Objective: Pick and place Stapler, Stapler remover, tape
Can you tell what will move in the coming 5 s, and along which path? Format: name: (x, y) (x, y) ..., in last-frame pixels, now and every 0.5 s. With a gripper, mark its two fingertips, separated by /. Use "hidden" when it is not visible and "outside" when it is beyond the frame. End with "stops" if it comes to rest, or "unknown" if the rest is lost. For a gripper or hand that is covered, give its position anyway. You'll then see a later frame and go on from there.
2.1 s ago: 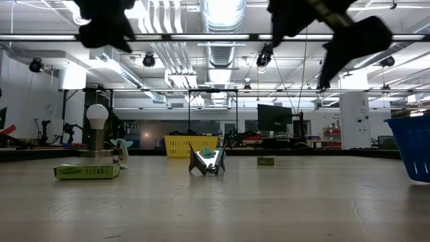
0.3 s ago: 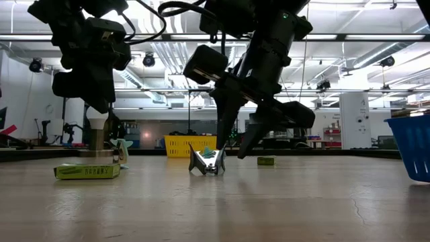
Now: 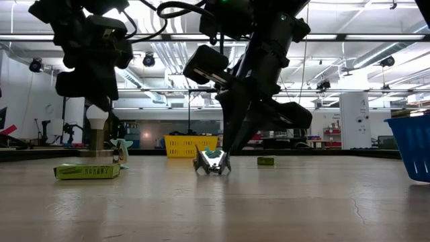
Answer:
black staple remover: (212, 161) (198, 119) (189, 13) hidden hidden hidden hidden hidden hidden hidden hidden
robot's left gripper: (108, 108)/(115, 97) (117, 100)/(122, 87) outside outside outside outside outside outside outside outside outside
robot's right gripper: (227, 151)/(230, 153) (213, 113)/(213, 113) (203, 17)/(203, 17) outside outside outside outside outside outside outside outside

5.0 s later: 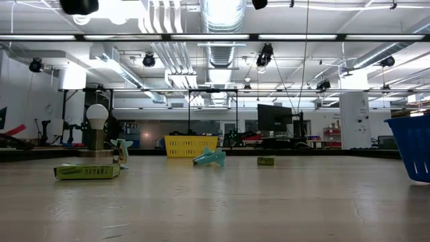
robot's right gripper: outside outside outside outside outside outside outside outside (233, 46)/(240, 58) (216, 87)/(221, 99) (219, 124)/(219, 129)

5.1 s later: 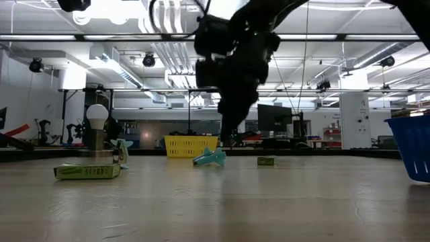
teal staple remover: (210, 157) (209, 157) (209, 157) (210, 156) (216, 150) hidden hidden hidden hidden hidden hidden
robot's right gripper: (223, 135)/(222, 139) (227, 150)/(227, 152) (218, 138)/(217, 139) (217, 153)/(215, 153) (226, 152)/(226, 152) (194, 56)/(194, 56) outside outside outside outside outside

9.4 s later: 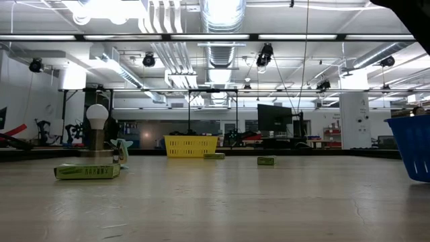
robot's right gripper: outside outside (178, 30)/(186, 54) (171, 62)/(182, 84) (147, 53)/(161, 77) (130, 79)/(145, 104) (131, 104)/(145, 129) (121, 124)/(135, 148) (117, 129)/(126, 145) (122, 138)/(122, 138) (115, 86)/(115, 86)

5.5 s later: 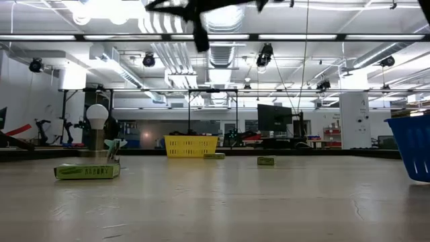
teal staple remover: (114, 151) (114, 151) (114, 151) (114, 151) (114, 151) (114, 151) (114, 151) (114, 151) (112, 151) (108, 149) (101, 148)
robot's right gripper: (145, 9)/(145, 10) (155, 8)/(155, 9) (123, 97)/(134, 118) (118, 121)/(129, 142) (122, 131)/(130, 145) (121, 132)/(128, 144) (118, 135)/(126, 148) (112, 133)/(120, 147) (111, 135)/(118, 146) (114, 141)/(115, 144) (113, 137)/(113, 137)

